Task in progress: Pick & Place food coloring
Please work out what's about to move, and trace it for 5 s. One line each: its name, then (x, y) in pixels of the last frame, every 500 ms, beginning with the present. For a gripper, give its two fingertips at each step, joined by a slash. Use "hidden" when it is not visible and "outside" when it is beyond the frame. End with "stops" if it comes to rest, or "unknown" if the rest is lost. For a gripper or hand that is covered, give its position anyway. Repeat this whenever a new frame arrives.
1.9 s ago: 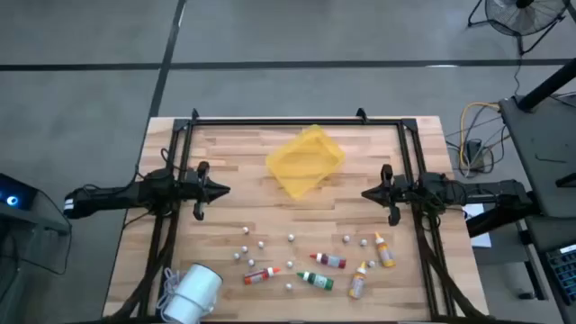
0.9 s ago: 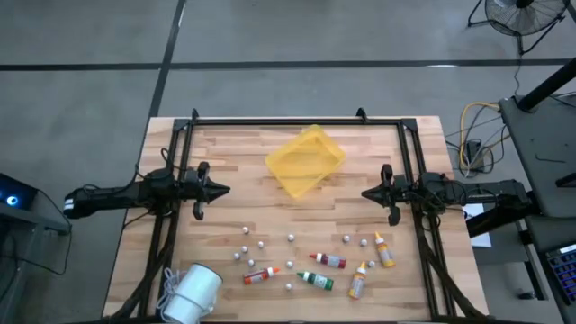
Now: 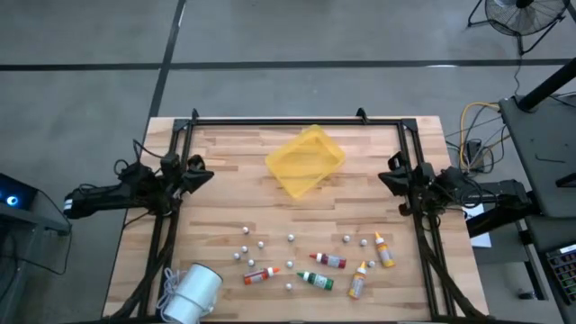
robot's left gripper: (217, 175)/(217, 175) (202, 162)/(202, 162) (200, 152)/(200, 152) (216, 148)/(216, 148) (218, 146)/(218, 146) (221, 155)/(221, 155) (223, 167)/(223, 167) (222, 179)/(222, 179) (223, 179)/(223, 179) (227, 182)/(227, 182) (228, 183)/(228, 183)
robot's right gripper: (378, 175)/(378, 175) (386, 164)/(386, 164) (406, 147)/(406, 147) (389, 143)/(389, 142) (371, 144)/(371, 144) (366, 152)/(366, 152) (362, 157)/(362, 156) stops

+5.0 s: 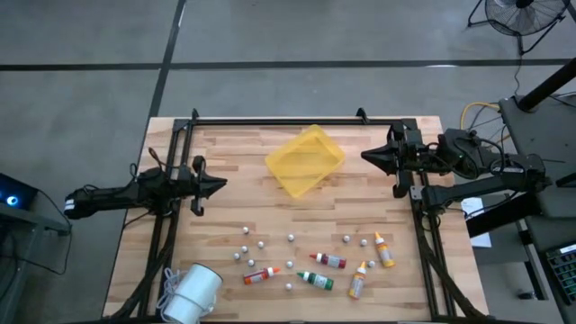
robot's right gripper: (360, 156)/(360, 155) (360, 156)/(360, 155) (360, 156)/(360, 155) (360, 156)/(360, 155) (360, 157)/(360, 156) (365, 152)/(365, 151) (360, 149)/(360, 148) (341, 162)/(341, 162) (335, 196)/(335, 196) (343, 212)/(343, 212) (343, 223)/(342, 220)

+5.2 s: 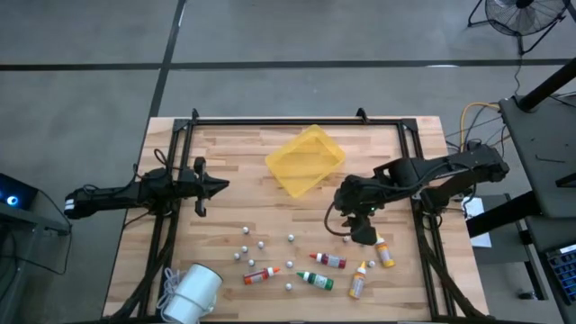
robot's right gripper: (343, 226)/(342, 218) (344, 233)/(342, 219) (351, 235)/(348, 220) (353, 244)/(349, 231) (351, 246)/(347, 233) (346, 248)/(342, 235) (347, 247)/(344, 235) (346, 244)/(344, 234) (345, 241)/(345, 238) (341, 241)/(341, 238) (327, 218)/(327, 215)

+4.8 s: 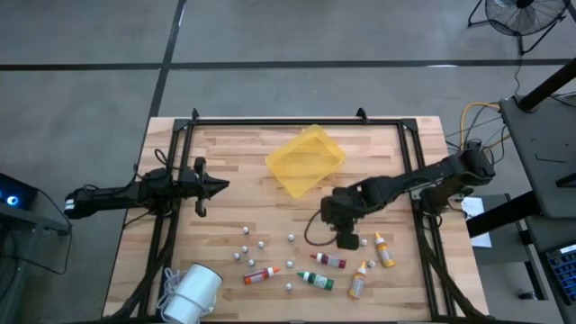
robot's right gripper: (333, 228)/(333, 225) (320, 203)/(320, 200) (313, 183)/(314, 181) (304, 174)/(305, 172) (296, 174)/(296, 171) (296, 176)/(296, 173) (297, 180)/(297, 178) (296, 182)/(296, 179) (297, 181)/(297, 178) (302, 167)/(303, 164) (304, 164)/(305, 161)

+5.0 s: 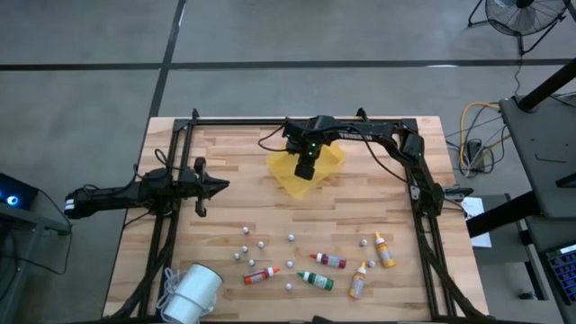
robot's right gripper: (304, 164)/(305, 161) (304, 156)/(305, 154) (307, 150)/(308, 148) (305, 153)/(306, 151) (305, 155)/(306, 151) (304, 155)/(307, 149) (311, 154)/(313, 148) (311, 167)/(312, 160) (316, 186)/(315, 178) (332, 202)/(331, 194) (342, 211)/(341, 202)

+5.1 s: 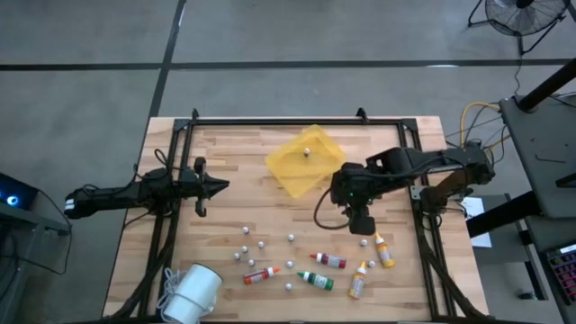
robot's right gripper: (343, 213)/(342, 205) (354, 220)/(353, 211) (381, 222)/(378, 214) (387, 227)/(383, 220) (380, 235)/(374, 228) (374, 243)/(368, 236) (376, 242)/(369, 236) (374, 244)/(367, 238) (372, 245)/(366, 240) stops

